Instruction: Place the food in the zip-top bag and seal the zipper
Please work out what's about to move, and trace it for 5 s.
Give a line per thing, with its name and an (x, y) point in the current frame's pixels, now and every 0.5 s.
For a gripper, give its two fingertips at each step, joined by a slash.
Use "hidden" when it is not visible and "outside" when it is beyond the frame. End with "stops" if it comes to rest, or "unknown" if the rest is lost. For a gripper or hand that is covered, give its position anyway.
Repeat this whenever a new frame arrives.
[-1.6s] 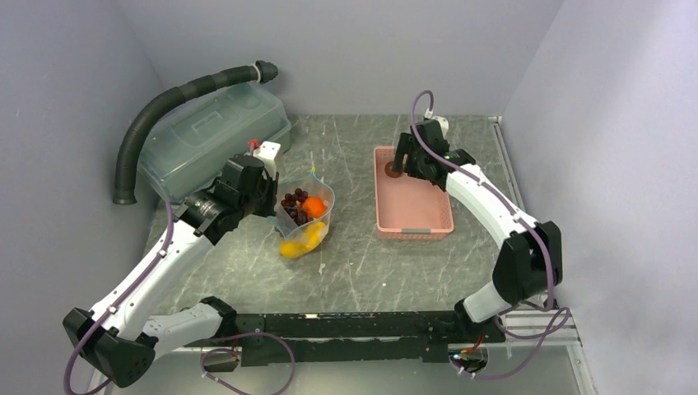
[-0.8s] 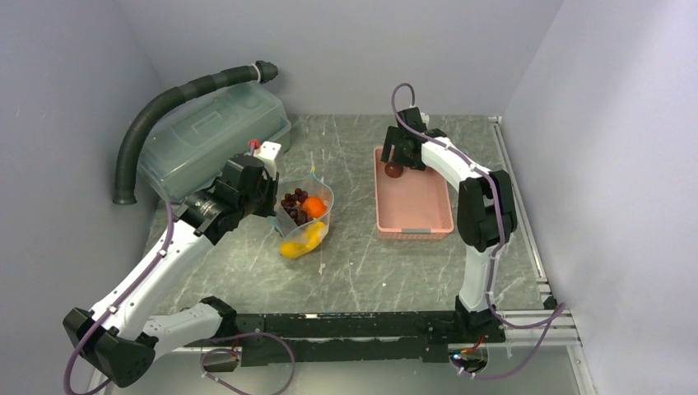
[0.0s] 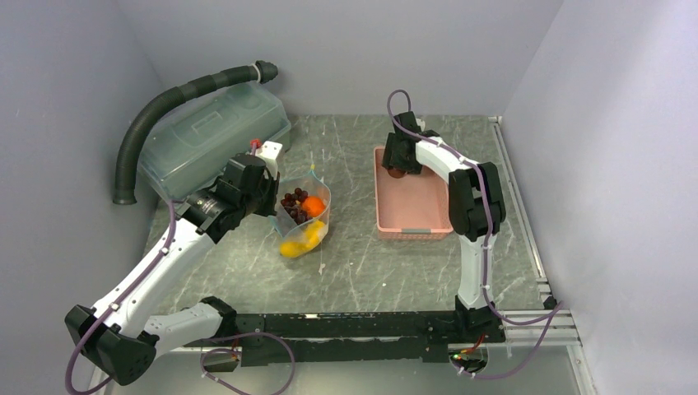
dark red round fruit: (396, 169) (393, 167) (390, 166) (369, 170) (330, 183) (305, 194) (306, 200) (311, 202) (313, 200) (315, 201) (319, 204)
robot's right gripper: (388, 168)/(408, 172) (390, 170)/(405, 173) (392, 165)/(408, 169) (366, 168)/(383, 167) (334, 194)/(349, 187) (299, 200)/(316, 191) (301, 201)/(318, 192) (307, 197)/(324, 189) (304, 191)/(326, 183) (302, 188)/(328, 179) (315, 177)/(343, 168)

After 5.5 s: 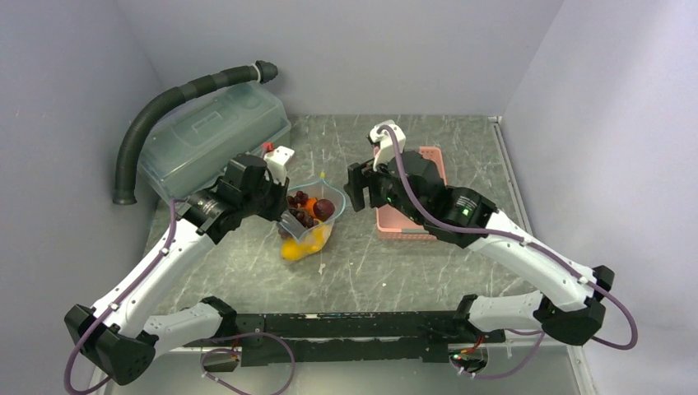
clear zip-top bag with blue zipper: (310, 220) (315, 238) (314, 252) (314, 253) (313, 254) (314, 254) (319, 256) (325, 257) (332, 262) (343, 275) (346, 283)
dark red round fruit: (324, 208) (333, 238) (333, 262) (333, 263) (333, 263) (333, 263) (334, 267) (335, 270) (339, 274) (348, 283) (353, 291)
bunch of dark grapes: (299, 211) (311, 229) (314, 244) (314, 245) (313, 245) (313, 246) (317, 250) (320, 253) (324, 259) (333, 269) (337, 279)
orange: (314, 208) (328, 231) (333, 251) (333, 251) (333, 252) (334, 254) (340, 265) (346, 276) (354, 286) (366, 294) (372, 302)
large yellow fruit: (293, 250) (292, 254) (293, 256) (294, 257) (294, 258) (295, 260) (301, 267) (306, 274) (313, 283) (323, 297) (331, 309)
small yellow fruit: (316, 236) (318, 253) (315, 266) (315, 267) (314, 268) (314, 268) hidden hidden hidden (379, 284) (386, 290)
robot's left gripper: (289, 206)/(289, 206) (308, 221)/(308, 221) (311, 228)/(311, 228) (311, 229)/(311, 229) (311, 229)/(311, 229) (311, 230)/(311, 230) (311, 230)/(311, 230) (296, 219)/(308, 232) (290, 216)/(307, 241) (307, 220)/(318, 250) (340, 218)/(344, 249)
robot's right gripper: (346, 185)/(373, 172) (361, 203)/(385, 183) (363, 250)/(373, 220) (359, 268)/(358, 240) (346, 261)/(343, 241) (341, 255)/(339, 242) (340, 248)/(340, 247) (347, 238)/(347, 237) (357, 245)/(357, 244) (361, 255)/(361, 254) (363, 264)/(363, 263)

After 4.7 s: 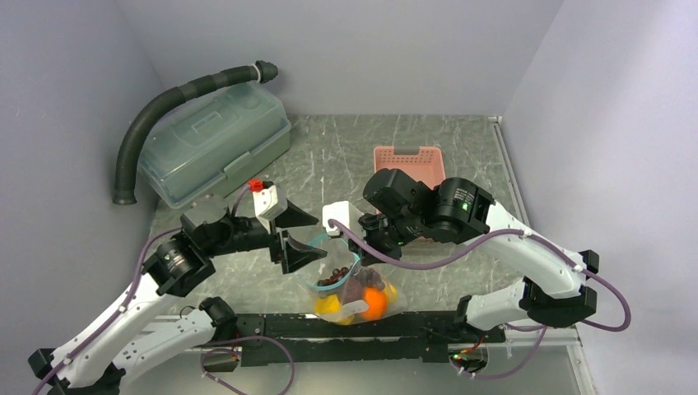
clear zip-top bag with blue zipper: (348, 282) (345, 285) (342, 284) (340, 283) (338, 283) (336, 285) (332, 286) (325, 295) (321, 300) stops
dark red round fruit: (353, 291) (353, 291) (350, 289) (347, 286) (344, 283) (341, 280) (338, 280) (334, 291) (330, 296) stops
bunch of dark grapes: (337, 278) (337, 279) (334, 280) (332, 281) (329, 282) (326, 285) (323, 285) (317, 291) (313, 296) stops
orange: (371, 303) (373, 301) (368, 298) (367, 291) (367, 284) (365, 280) (361, 281) (357, 296) (354, 303) stops
large yellow fruit: (330, 309) (332, 309) (326, 306) (328, 305) (331, 304) (331, 305) (325, 308) (317, 317) (312, 321) stops
small yellow fruit: (385, 292) (386, 288) (382, 287) (378, 279) (375, 270) (371, 266) (368, 268) (363, 282) (361, 289) stops
robot's left gripper: (319, 221)/(327, 252) (350, 223)/(350, 254) (358, 241)/(351, 273) (355, 244)/(353, 275) (349, 243)/(350, 271) (342, 249)/(344, 260) (339, 259)/(339, 259) (335, 270)/(335, 270) (333, 276)/(333, 276) stops
robot's right gripper: (363, 262)/(363, 261) (362, 263)/(362, 262) (359, 260)/(359, 259) (360, 258)/(360, 257) (353, 252)/(353, 251) (351, 251)/(351, 250) (350, 249)/(351, 247) (360, 261)/(364, 239) (351, 278)/(350, 252) (341, 275)/(340, 261) (335, 274)/(335, 273)

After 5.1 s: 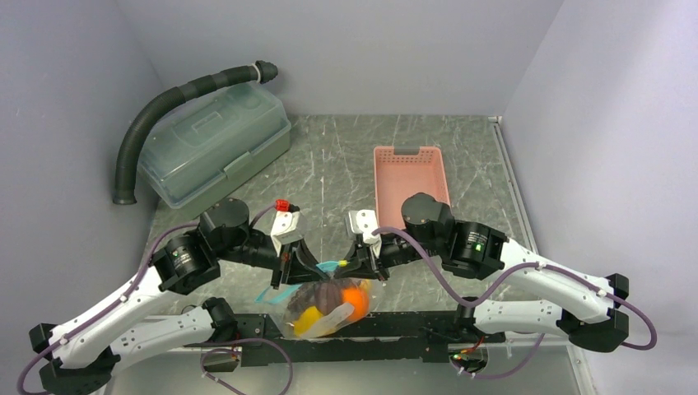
clear zip-top bag with blue zipper: (320, 301) (316, 303) (315, 303) (316, 302) (320, 301) (326, 300) (331, 299) (335, 297) (336, 295) (337, 291) (351, 282)
dark red round fruit: (328, 297) (325, 299) (324, 299) (324, 299) (327, 297) (331, 297) (333, 296) (333, 294) (334, 293) (335, 288) (346, 280)
bunch of dark grapes: (310, 297) (306, 299) (306, 299) (305, 299) (309, 299) (315, 299) (318, 296) (319, 292) (319, 290) (321, 285) (332, 276)
orange: (352, 304) (350, 307) (350, 307) (350, 306) (353, 305) (358, 306) (360, 310) (359, 310) (359, 309) (359, 305) (368, 299)
large yellow fruit: (310, 322) (307, 324) (307, 324) (306, 324) (312, 324) (318, 323) (320, 321) (320, 318) (319, 317) (320, 311) (329, 301)
small yellow fruit: (360, 289) (359, 290) (359, 290) (360, 290) (364, 288) (370, 290) (373, 293) (375, 296) (376, 297) (377, 293) (388, 288)
robot's left gripper: (329, 278)/(329, 278) (326, 278)/(326, 278) (325, 278)/(325, 278) (325, 279)/(325, 279) (326, 279)/(326, 280) (326, 259)/(323, 282) (338, 250)/(337, 273) (340, 252)/(340, 268) (340, 260)/(340, 261) stops
robot's right gripper: (334, 274)/(334, 273) (335, 276)/(334, 269) (336, 277)/(334, 267) (332, 277)/(331, 267) (332, 274)/(332, 274) (339, 279)/(339, 279) (339, 280)/(339, 280) (338, 277)/(338, 277) (338, 276)/(338, 276) (339, 271)/(339, 270) (347, 261)/(347, 261)

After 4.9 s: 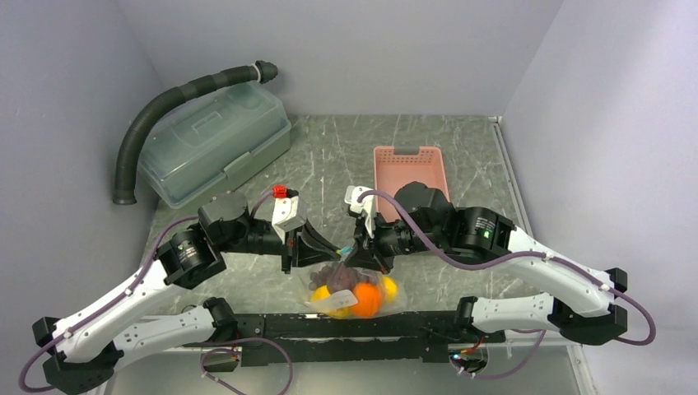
clear zip-top bag with blue zipper: (349, 283) (359, 277) (368, 270) (371, 262) (379, 248) (387, 239) (399, 231) (370, 237) (369, 251) (354, 255) (350, 259)
dark red round fruit: (344, 280) (356, 276) (369, 269) (381, 257) (388, 244) (397, 233) (408, 223) (377, 234) (371, 246) (359, 248) (357, 253)
bunch of dark grapes: (330, 276) (341, 273) (352, 268) (364, 257) (372, 245) (379, 235) (392, 225) (367, 232) (358, 244) (349, 246) (348, 251)
orange: (365, 300) (380, 292) (396, 280) (409, 267) (415, 254) (424, 244) (438, 234) (400, 256) (396, 263) (383, 268) (381, 270)
large yellow fruit: (326, 301) (340, 300) (355, 295) (366, 285) (372, 272) (380, 261) (399, 248) (359, 258) (359, 272) (345, 274) (342, 279)
small yellow fruit: (386, 289) (398, 282) (408, 271) (415, 257) (420, 244) hidden hidden (414, 252) (412, 254) (401, 259) (399, 262)
robot's left gripper: (340, 255)/(340, 255) (338, 255)/(338, 255) (334, 254)/(334, 254) (325, 255)/(325, 255) (314, 257)/(314, 257) (312, 254)/(312, 254) (310, 238)/(318, 264) (314, 217)/(327, 254) (322, 207)/(335, 245) (334, 212)/(344, 248) (340, 224)/(347, 251)
robot's right gripper: (346, 262)/(346, 261) (358, 256)/(358, 256) (378, 243)/(378, 243) (398, 226)/(398, 225) (407, 209)/(407, 209) (417, 202)/(417, 202) (417, 199)/(417, 198) (396, 208)/(396, 208) (379, 221)/(379, 221) (367, 228)/(367, 227) (363, 229)/(363, 229)

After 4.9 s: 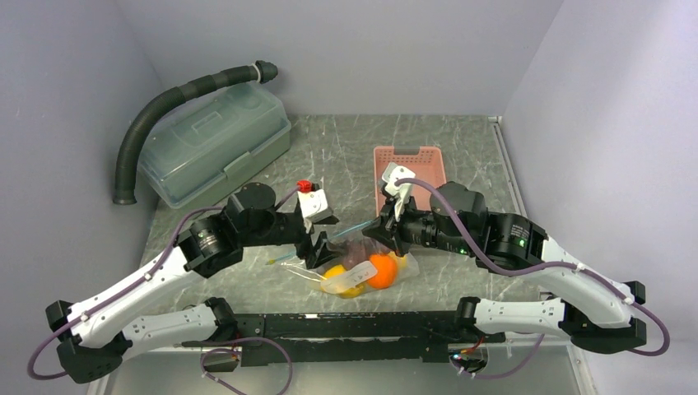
clear zip-top bag with blue zipper: (349, 260) (359, 250) (343, 226) (326, 200) (312, 182) (309, 186) (321, 200) (326, 208) stops
dark red round fruit: (357, 254) (361, 247) (346, 222) (336, 206) hidden hidden hidden hidden hidden (326, 206) (326, 206)
bunch of dark grapes: (348, 252) (350, 245) (337, 219) (328, 203) hidden hidden hidden (312, 195) stops
orange: (381, 271) (382, 267) (364, 238) (346, 205) (328, 181) (324, 184) hidden (334, 196) stops
large yellow fruit: (341, 280) (345, 267) (327, 247) (311, 223) (299, 202) (298, 203) (301, 210) (295, 208) (292, 206) hidden (292, 206)
small yellow fruit: (398, 262) (402, 260) hidden hidden hidden hidden hidden hidden hidden (312, 218) (312, 218)
robot's left gripper: (339, 222)/(347, 252) (348, 240)/(348, 240) (334, 228)/(334, 228) (318, 188)/(318, 188) (298, 161)/(298, 161) (307, 169)/(307, 169) (323, 195)/(326, 198) (327, 224)/(334, 230) (331, 237)/(341, 247) (311, 217)/(337, 241) (267, 190)/(299, 201)
robot's right gripper: (364, 229)/(364, 229) (363, 228)/(364, 228) (372, 217)/(386, 201) (385, 219)/(403, 203) (386, 227)/(405, 211) (392, 233)/(410, 216) (395, 235)/(416, 217) (386, 233)/(409, 214) (380, 232)/(405, 214) (377, 224)/(404, 210) (402, 200)/(431, 194)

